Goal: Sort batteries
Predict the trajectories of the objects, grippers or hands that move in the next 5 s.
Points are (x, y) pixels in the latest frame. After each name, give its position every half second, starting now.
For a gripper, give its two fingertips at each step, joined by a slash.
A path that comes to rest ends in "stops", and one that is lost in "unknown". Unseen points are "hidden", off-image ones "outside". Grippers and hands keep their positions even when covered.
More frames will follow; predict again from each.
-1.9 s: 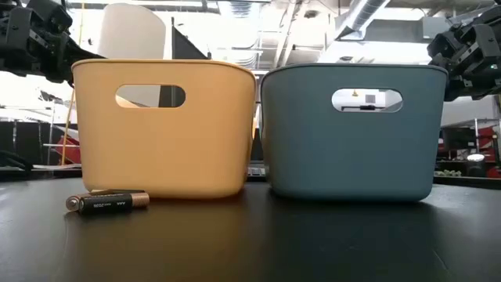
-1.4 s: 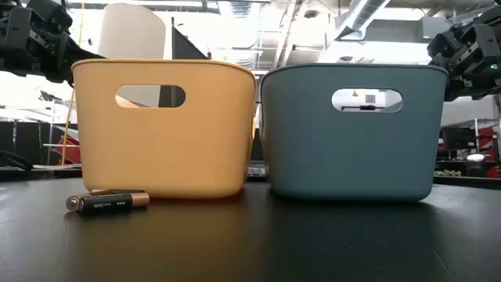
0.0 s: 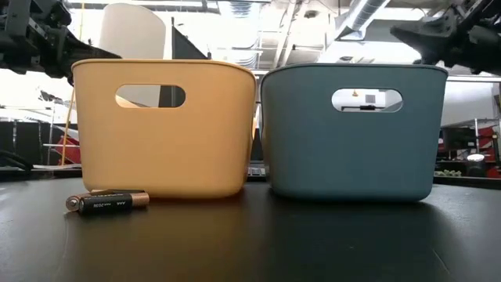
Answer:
right gripper: (390, 31)/(395, 32) (426, 2)/(434, 5) outside outside outside outside outside outside outside outside (481, 89)/(492, 93)

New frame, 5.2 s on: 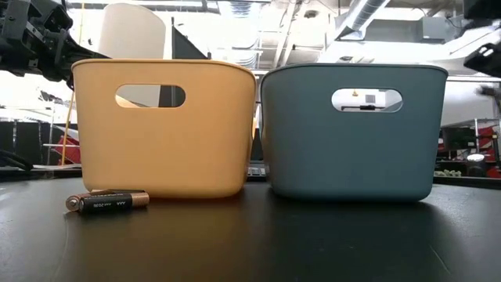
left gripper: (124, 67)/(119, 72) (124, 67)/(119, 72) (124, 66)/(119, 71) (123, 63)/(119, 68) (123, 60)/(119, 66) stops
right gripper: (481, 89)/(492, 93) (442, 7)/(452, 12) (388, 30)/(413, 39) outside outside outside outside outside outside outside outside

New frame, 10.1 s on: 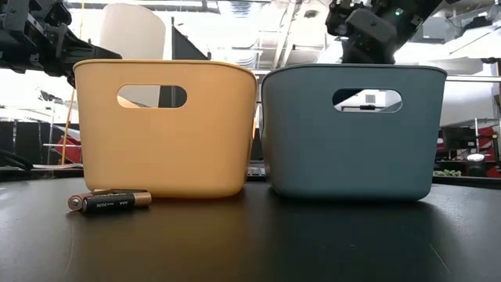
left gripper: (122, 57)/(119, 63) (122, 59)/(119, 64) (122, 61)/(119, 66) (122, 61)/(119, 66) (122, 61)/(119, 66) (122, 61)/(119, 66) (122, 61)/(119, 66) (122, 61)/(119, 66) (122, 61)/(119, 66) (122, 63)/(119, 67) (123, 67)/(119, 72)
right gripper: (319, 106)/(330, 109) outside outside outside outside outside outside outside outside (325, 73)/(335, 74) (315, 99)/(326, 102)

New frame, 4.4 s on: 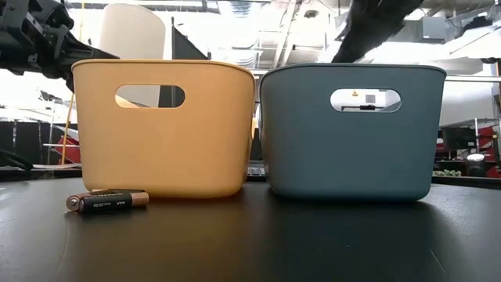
left gripper: (122, 62)/(119, 67) (123, 66)/(119, 71) (121, 63)/(118, 68) (118, 48)/(115, 52) (132, 13)/(128, 16) outside outside (19, 144)/(2, 149) (48, 162)/(25, 165) (78, 179)/(49, 181) (107, 197)/(72, 197)
right gripper: (327, 68)/(337, 69) (317, 94)/(328, 96) (319, 49)/(324, 52) (336, 17)/(341, 21) outside outside outside outside outside outside outside

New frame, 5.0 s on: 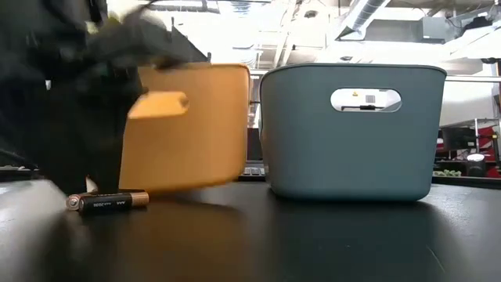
yellow plastic bin: (170, 127) (172, 130) (172, 131) (174, 133) (165, 127) (160, 122) stops
black and copper battery: (93, 201) (93, 201) (86, 199) (78, 200) (42, 182) (69, 73) (159, 4) hidden hidden hidden hidden
black and copper battery: (114, 202) (121, 202) (119, 202) (117, 202) (119, 203) (130, 204) (136, 205) stops
black and copper battery: (117, 195) (117, 195) (120, 195) (125, 193) (109, 197) (86, 202) stops
left gripper: (107, 197)/(72, 197) (105, 199)/(71, 199) (94, 203)/(68, 198) (81, 205)/(63, 197) (45, 188)/(31, 179) (70, 78)/(56, 69) (160, 5)/(147, 2) (190, 63)/(181, 61) (189, 124)/(180, 123) (174, 153)/(161, 151) (177, 155)/(152, 154)

